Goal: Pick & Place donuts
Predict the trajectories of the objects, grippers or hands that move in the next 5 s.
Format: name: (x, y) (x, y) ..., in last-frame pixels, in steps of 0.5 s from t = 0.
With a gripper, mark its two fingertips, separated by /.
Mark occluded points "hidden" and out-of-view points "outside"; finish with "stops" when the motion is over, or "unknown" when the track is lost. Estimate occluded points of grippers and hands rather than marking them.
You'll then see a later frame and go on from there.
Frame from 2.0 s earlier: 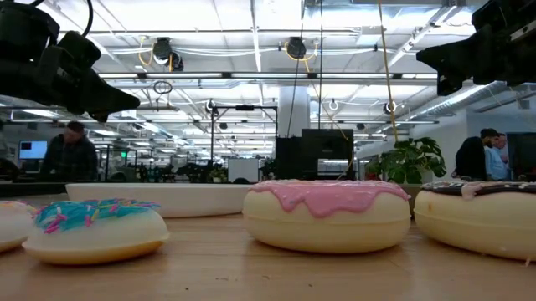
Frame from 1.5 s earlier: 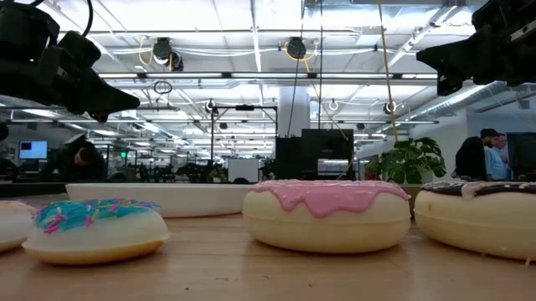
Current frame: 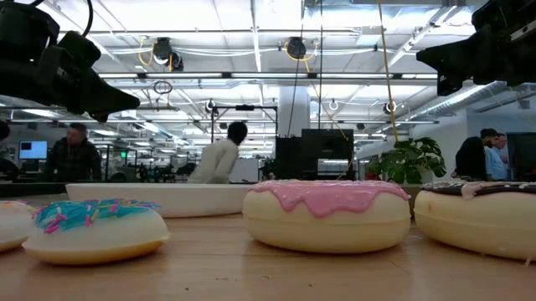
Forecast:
robot's left gripper: (142, 103)/(141, 102) (142, 100)/(142, 98) (146, 74)/(145, 72) outside outside outside outside outside outside outside outside

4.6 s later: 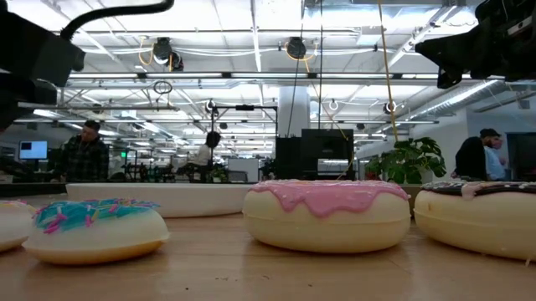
small chocolate sprinkled donut: hidden hidden hidden hidden hidden hidden hidden hidden (144, 83) (194, 147) (204, 176)
robot's left gripper: outside outside outside outside outside outside outside (71, 27)/(69, 26) (137, 101)/(137, 101) (196, 157)/(196, 157) (201, 188)/(201, 189)
robot's right gripper: (426, 63)/(426, 63) (426, 63)/(426, 63) (426, 63)/(426, 63) (426, 63)/(426, 63) (426, 63)/(426, 63) (426, 63)/(426, 63) (424, 64)/(424, 64) (422, 76)/(422, 76) stops

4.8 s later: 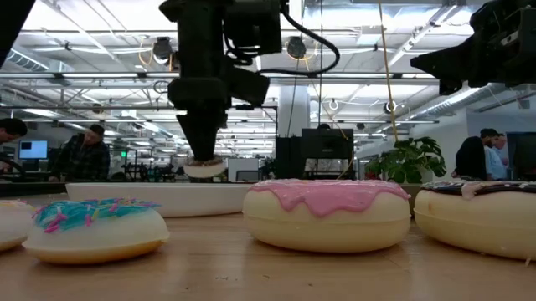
small chocolate sprinkled donut: (205, 168) (202, 189) (200, 185) (199, 156) (191, 155) (194, 156) (189, 158) (188, 154) (196, 136) (196, 140) (215, 157)
robot's left gripper: (207, 172)/(206, 172) (202, 195)/(201, 195) (202, 193)/(199, 195) (206, 161)/(201, 161) (195, 161)/(193, 160) (205, 159)/(197, 160) (204, 159)/(198, 161) (194, 160)/(184, 162) (208, 130)/(205, 126) (201, 153)/(195, 152) (206, 159)/(203, 160)
robot's right gripper: (422, 78)/(422, 78) (421, 80)/(421, 80) (421, 81)/(421, 81) (422, 78)/(422, 78) (416, 72)/(416, 72) (414, 73)/(414, 73) (412, 66)/(412, 66) (374, 85)/(374, 85) (302, 73)/(302, 73) (248, 106)/(248, 106) (222, 114)/(222, 114)

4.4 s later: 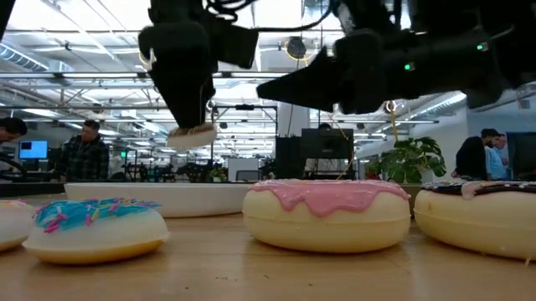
small chocolate sprinkled donut: (192, 136) (211, 154) (231, 171) (243, 181) hidden hidden hidden hidden hidden hidden hidden
robot's left gripper: (202, 145)/(197, 142) (201, 160)/(198, 162) (211, 159)/(210, 159) (212, 160)/(212, 160) (207, 101)/(204, 93) (167, 66)/(161, 50) (191, 64)/(184, 46) (116, 58)/outside outside (22, 71)/outside outside
robot's right gripper: (255, 96)/(255, 96) (225, 112)/(225, 112) (210, 137)/(210, 137) (210, 150)/(210, 150) (250, 56)/(250, 56) (391, 39)/(391, 39) (404, 56)/(404, 56) (401, 58)/(401, 58) (401, 42)/(401, 42) (401, 48)/(401, 48) (401, 47)/(401, 47)

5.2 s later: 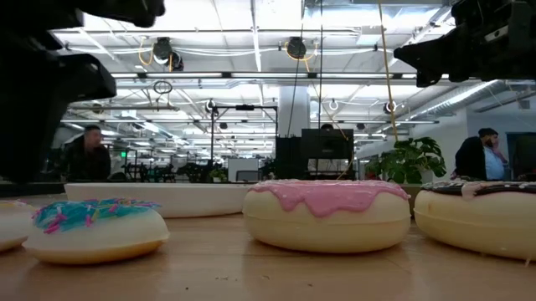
pale pink sprinkled donut: (2, 227) (2, 227) (2, 227) (2, 226) (2, 225) (7, 202) (19, 146) (62, 152) (112, 173) (152, 191) (153, 193)
robot's left gripper: (16, 181)/outside (20, 186)/outside (33, 195)/outside (28, 215)/outside (20, 224)/outside outside outside (118, 76)/(117, 75) (176, 153)/(176, 153) (161, 194)/(159, 194) (184, 156)/(179, 152)

